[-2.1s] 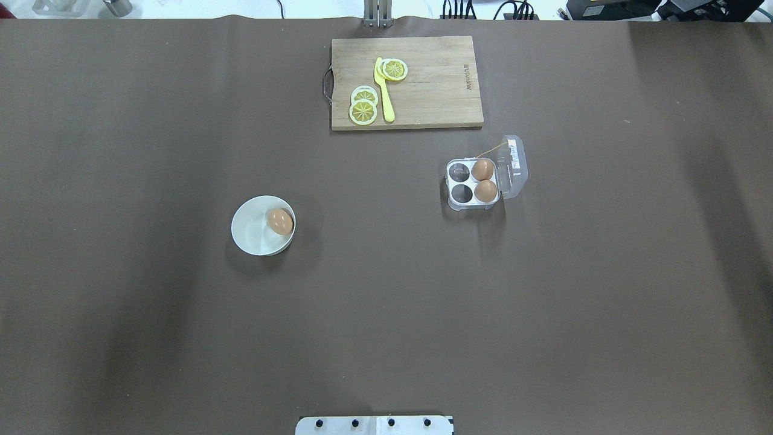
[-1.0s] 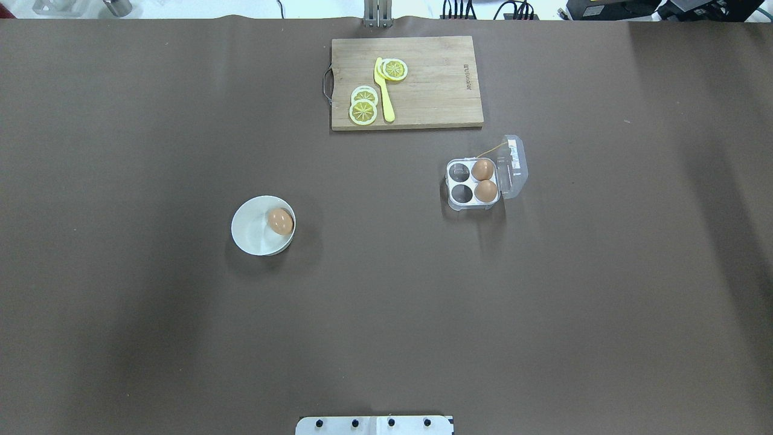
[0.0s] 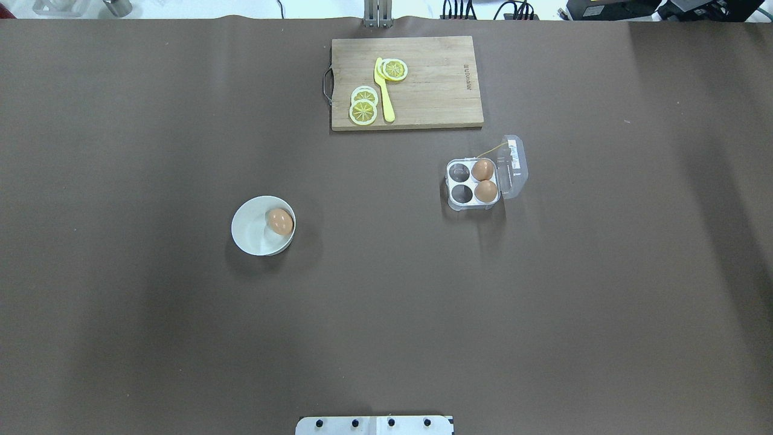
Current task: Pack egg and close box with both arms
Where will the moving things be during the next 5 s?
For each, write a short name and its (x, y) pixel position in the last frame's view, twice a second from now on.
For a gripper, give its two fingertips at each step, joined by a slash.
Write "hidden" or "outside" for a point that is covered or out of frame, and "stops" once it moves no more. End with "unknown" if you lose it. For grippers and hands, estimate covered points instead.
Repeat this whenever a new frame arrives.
robot's left gripper: outside (32, 160)/(77, 160) (119, 169)/(157, 161) (202, 177)/(249, 167) (211, 187)/(265, 178) (223, 190)/(274, 189) (222, 190)/(270, 194) (233, 188)/(277, 191) (240, 189)/(281, 191) (241, 206)/(282, 205) (236, 215)/(276, 210)

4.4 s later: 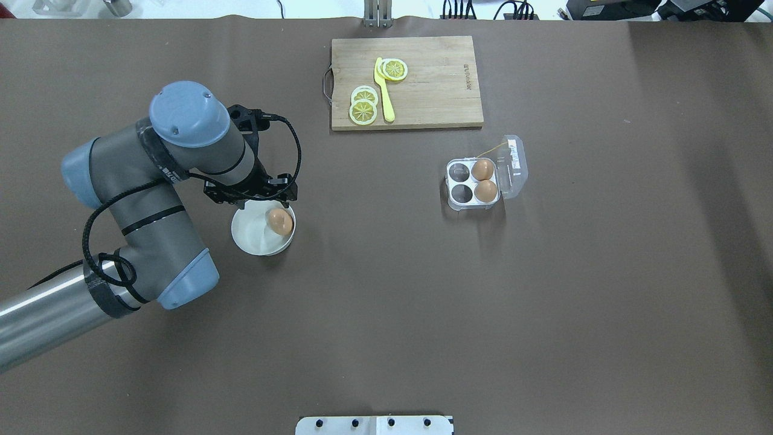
robot's left gripper: (243, 204)/(284, 203) (235, 214)/(275, 210) (238, 221)/(279, 212) (242, 232)/(282, 221) (247, 245)/(286, 234) (252, 246)/(290, 236) (250, 240)/(289, 229) (247, 234)/(286, 224) stops

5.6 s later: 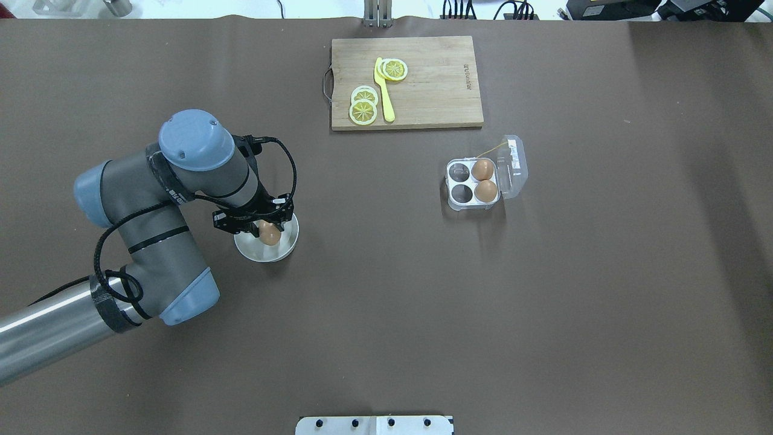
brown egg: (268, 232) (268, 231) (266, 224) (286, 208) (315, 185) (347, 166) (375, 154) (396, 156) (419, 162) (434, 170) hidden
robot's left gripper: (257, 232)/(279, 227) (257, 230)/(278, 225) (254, 223)/(277, 217) (271, 208)/(295, 203) (300, 187)/(324, 181) (334, 167)/(358, 160) (364, 154)/(388, 145) (386, 156)/(409, 148) (404, 162)/(427, 154) (428, 172)/(450, 166) (441, 180)/(463, 175)

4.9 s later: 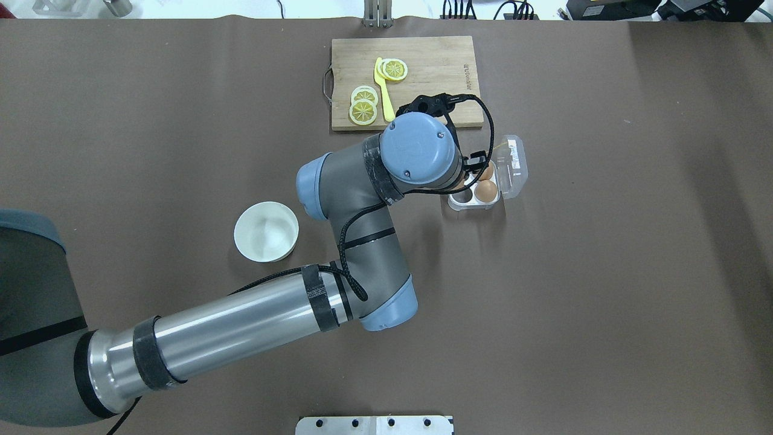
robot's left gripper: (438, 178)/(461, 172) (445, 189)/(467, 185) (449, 198)/(471, 194) (457, 188)/(480, 184) (453, 170)/(475, 167) (445, 163)/(467, 161) (442, 168)/(464, 165) (446, 174)/(468, 172) (448, 178)/(470, 176) (449, 181)/(473, 178) (449, 182)/(478, 179)

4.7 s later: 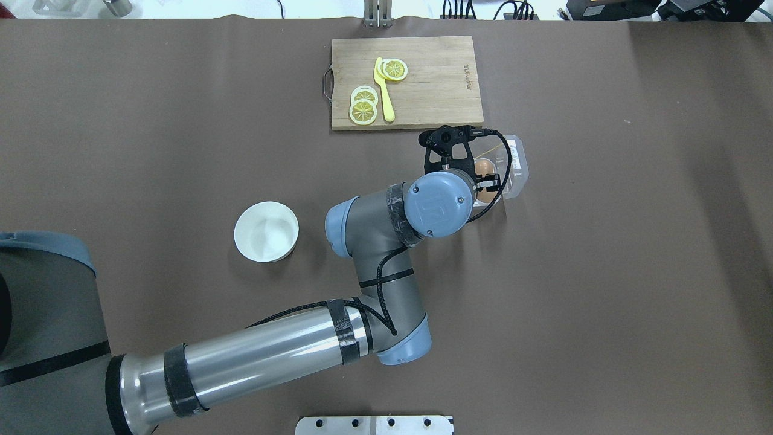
robot's left gripper: (448, 182)/(475, 179) (449, 178)/(483, 175) (433, 158)/(474, 155) (373, 146)/(419, 144) (307, 141)/(352, 140) (237, 133)/(282, 132) (164, 113)/(210, 117) (111, 102)/(157, 106) (47, 85)/(96, 96) outside/(27, 85) outside

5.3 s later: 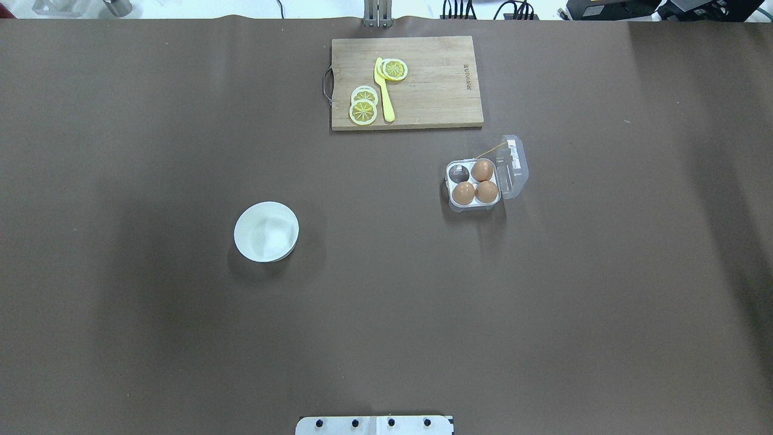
robot's right gripper: outside outside outside (747, 144)/(747, 144) (703, 146)/(703, 146) (666, 144)/(666, 144) (623, 135)/(623, 135) (582, 141)/(582, 141) (559, 152)/(559, 152) (535, 146)/(535, 146) (516, 149)/(516, 149)

